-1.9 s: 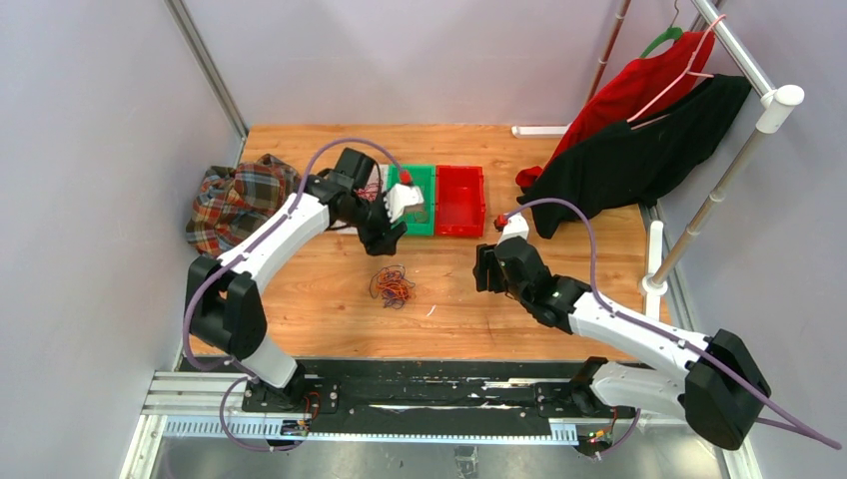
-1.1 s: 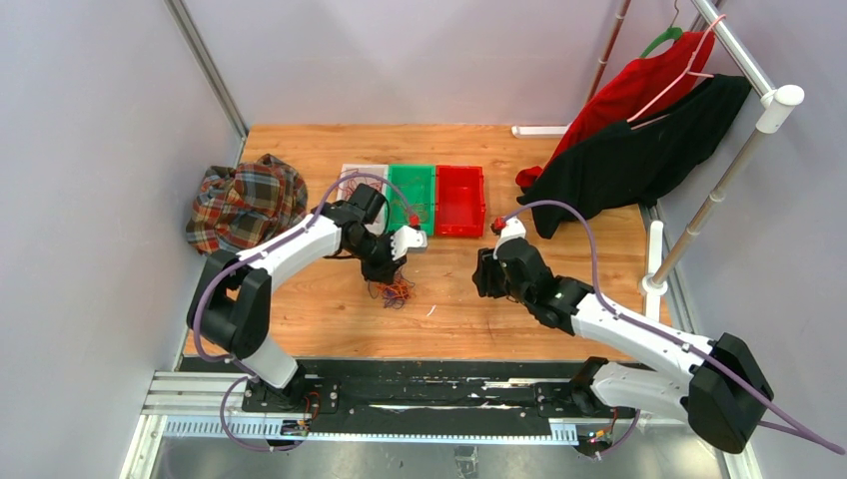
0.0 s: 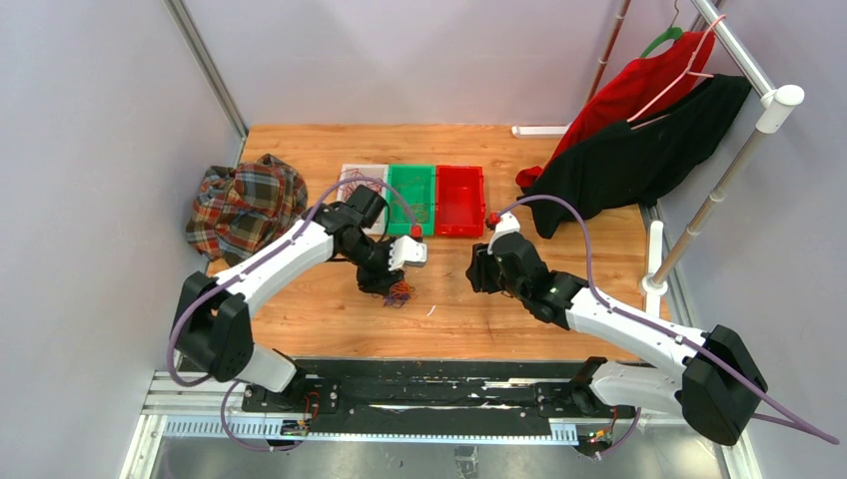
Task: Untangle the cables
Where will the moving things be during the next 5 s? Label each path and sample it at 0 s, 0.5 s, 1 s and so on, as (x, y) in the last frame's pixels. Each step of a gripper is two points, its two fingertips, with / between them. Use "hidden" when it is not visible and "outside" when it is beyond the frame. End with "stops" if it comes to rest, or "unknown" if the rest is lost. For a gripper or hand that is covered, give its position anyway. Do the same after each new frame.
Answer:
orange cable: (397, 287) (396, 285) (396, 284) (396, 284) (396, 281) (398, 278) (404, 271) (409, 246) (404, 214) (419, 218) (412, 206)
orange cable: (397, 290) (397, 288) (397, 288) (397, 288) (397, 286) (399, 288) (401, 295) (409, 301) stops
purple cable: (394, 291) (393, 288) (393, 288) (393, 288) (393, 287) (393, 287) (396, 291) (405, 295) stops
purple cable: (396, 294) (394, 291) (394, 291) (394, 291) (394, 290) (395, 289) (397, 293) (407, 297) stops
robot's left gripper: (391, 278)/(390, 295) (391, 274)/(391, 274) (396, 262)/(397, 274) (397, 267)/(400, 276) (399, 268)/(399, 268) (403, 253)/(403, 253) (413, 236)/(413, 236) (409, 179)/(409, 179) (379, 135)/(379, 135) (397, 136)/(397, 136) (398, 103)/(398, 103)
robot's right gripper: (467, 272)/(480, 269) (470, 271)/(477, 269) (456, 266)/(468, 263) (461, 266)/(473, 262) (467, 268)/(475, 266) (444, 264)/(463, 257) (396, 260)/(412, 246) (379, 253)/(390, 243) (402, 283)/(412, 275) (418, 263)/(439, 248) (444, 263)/(469, 253)

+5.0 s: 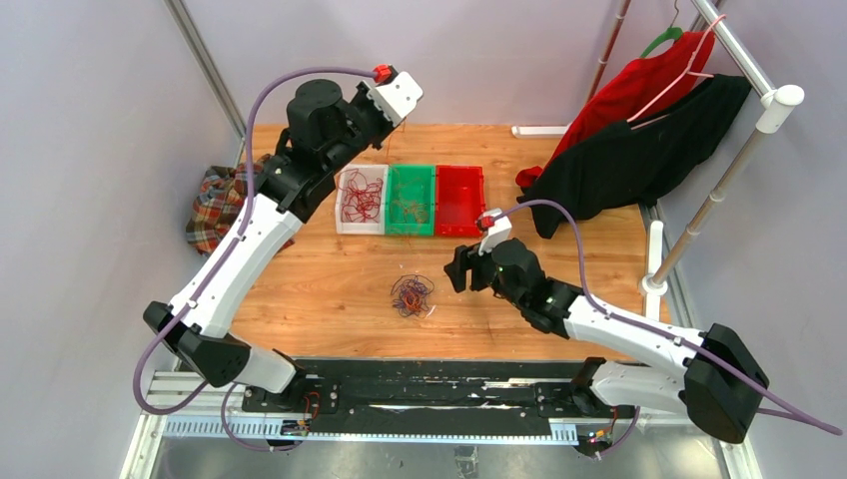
robot's left gripper: (397, 99)/(397, 99) (401, 86)/(401, 86) (400, 100)/(400, 100) (408, 137)/(408, 137) (419, 177)/(419, 177) (426, 196)/(426, 196) (417, 154)/(433, 186) (406, 267)/(404, 293) (412, 293)/(407, 305) (408, 288)/(408, 288) (410, 283)/(408, 290)
robot's right gripper: (446, 266)/(471, 256) (455, 271)/(480, 262) (464, 268)/(489, 260) (467, 270)/(492, 263) (471, 276)/(496, 269) (475, 276)/(500, 269) (477, 275)/(502, 268) (479, 275)/(503, 268) (470, 283)/(490, 277) (465, 284)/(483, 278) (463, 284)/(481, 279)

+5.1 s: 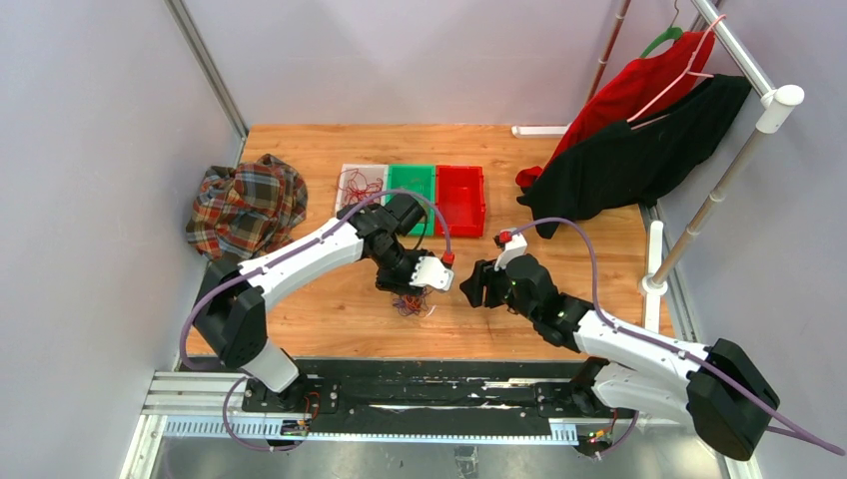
orange cable: (413, 300) (420, 297) (429, 293) (439, 291) (436, 287) (442, 276) (447, 268) (436, 263) (425, 245) (414, 215) (410, 205)
purple cable: (412, 298) (418, 297) (427, 295) (433, 297) (425, 308) (436, 285) (437, 273) (423, 294) (416, 304) stops
purple cable: (413, 299) (419, 298) (427, 297) (434, 298) (429, 309) (438, 287) (437, 276) (424, 295) (417, 306) stops
robot's left gripper: (410, 278)/(403, 295) (406, 284)/(405, 285) (415, 278)/(415, 278) (423, 280)/(423, 280) (430, 285)/(430, 285) (436, 282)/(436, 282) (428, 243)/(428, 243) (406, 239)/(406, 239) (404, 238)/(404, 238) (392, 180)/(392, 180) (400, 162)/(400, 162)
robot's right gripper: (462, 284)/(480, 279) (461, 289)/(479, 285) (449, 288)/(469, 282) (441, 278)/(458, 267) (432, 285)/(447, 274) (434, 275)/(442, 270) (455, 302)/(462, 299) (463, 284)/(469, 282) (452, 239)/(455, 237) (420, 199)/(433, 196) (433, 215)/(451, 211)

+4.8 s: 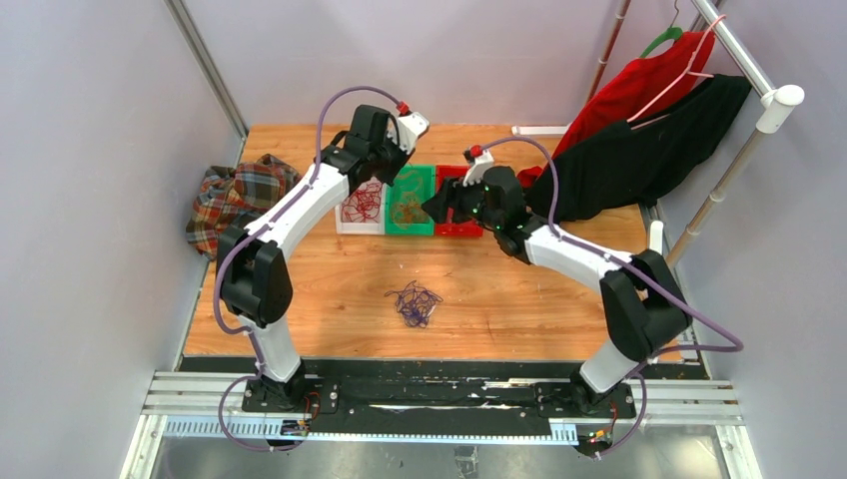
robot's left gripper: (399, 168)/(399, 168) (400, 155)/(400, 155) (410, 195)/(410, 195) (402, 189)/(417, 207) (379, 176)/(402, 206) (379, 233)/(394, 262) (411, 267)/(418, 292) (408, 271)/(417, 296) (413, 258)/(421, 284) (415, 253)/(418, 275) (419, 270)/(419, 279)
robot's right gripper: (423, 205)/(441, 200) (448, 228)/(466, 224) (457, 243)/(475, 239) (464, 252)/(483, 246) (441, 290)/(458, 281) (429, 297)/(433, 293) (433, 289)/(436, 288) (436, 302)/(439, 300) (437, 279)/(437, 278) (429, 278)/(429, 278) (426, 278)/(426, 277)

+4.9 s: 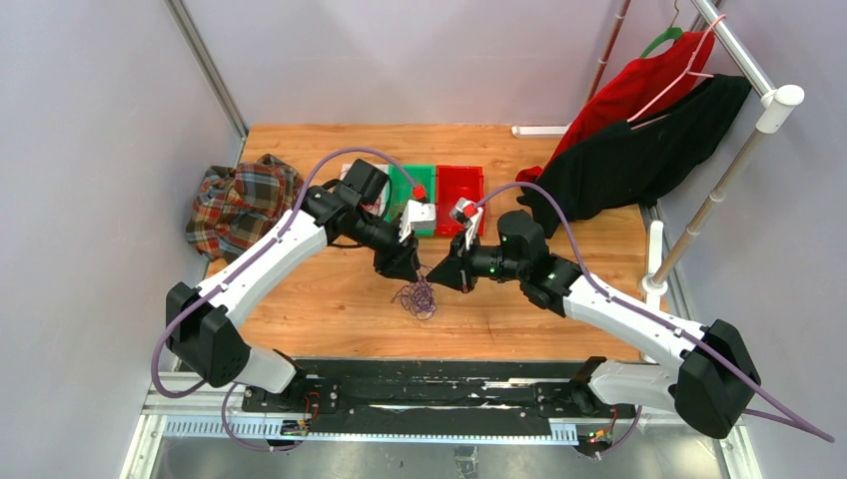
purple cable: (417, 298) (416, 291) (431, 291) (441, 275) (447, 253) (437, 214) (418, 168) (400, 191) (398, 237) (397, 283) (390, 304)
purple cable: (418, 299) (417, 292) (434, 295) (441, 301) (444, 306) (444, 302) (455, 287) (447, 288) (441, 292) stops
robot's left gripper: (419, 269)/(419, 280) (420, 268)/(420, 268) (427, 260)/(427, 260) (438, 222)/(438, 222) (434, 156)/(434, 156) (395, 51)/(395, 51) outside outside (362, 153)/(362, 153) (346, 255)/(348, 263) (363, 264)/(364, 294)
robot's right gripper: (426, 278)/(426, 278) (425, 265)/(428, 262) (415, 250)/(424, 244) (420, 268)/(428, 264) (445, 293)/(453, 290) (444, 289)/(454, 285) (450, 298)/(462, 292) (463, 301)/(466, 299) (462, 277)/(463, 276) (449, 291)/(466, 280) (454, 314)/(454, 313)

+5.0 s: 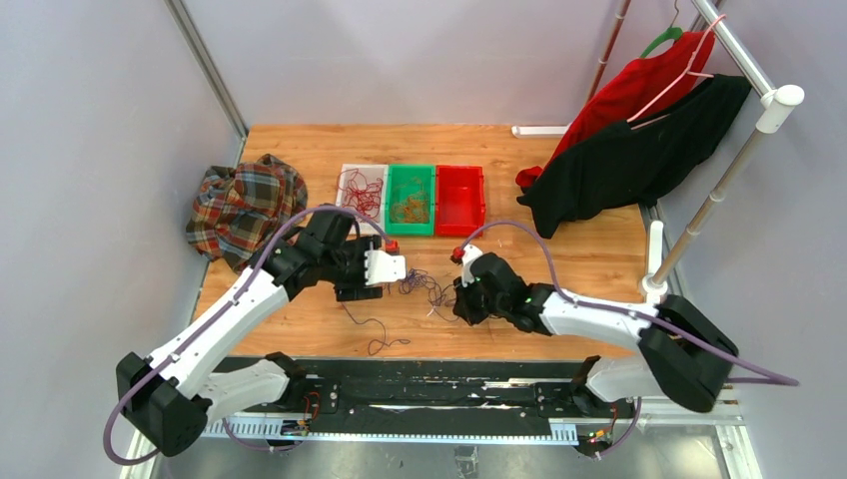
purple cable: (389, 306) (389, 300) (386, 305) (382, 301) (384, 304) (385, 303) (401, 314) (408, 314) (409, 310) (422, 318) (434, 328)
purple cable: (434, 292) (421, 274) (413, 280) (403, 273) (402, 277) (409, 274) (411, 235) (409, 209) (365, 158) (338, 148) (372, 153)
robot's left gripper: (368, 259)/(369, 290) (399, 233)/(401, 268) (416, 238)/(421, 272) (419, 247)/(419, 247) (418, 226)/(418, 226) (428, 233)/(428, 233) (427, 186)/(427, 186) (407, 133)/(407, 133) (317, 10)/(317, 10) outside (382, 65)/(382, 65)
robot's right gripper: (454, 310)/(454, 310) (436, 264)/(436, 264) (414, 242)/(414, 241) (404, 248)/(414, 232) (415, 267)/(429, 246) (383, 249)/(390, 227) (392, 273)/(396, 265) (415, 274)/(415, 274) (435, 291)/(440, 286) (442, 299)/(448, 294) (438, 264)/(456, 252)

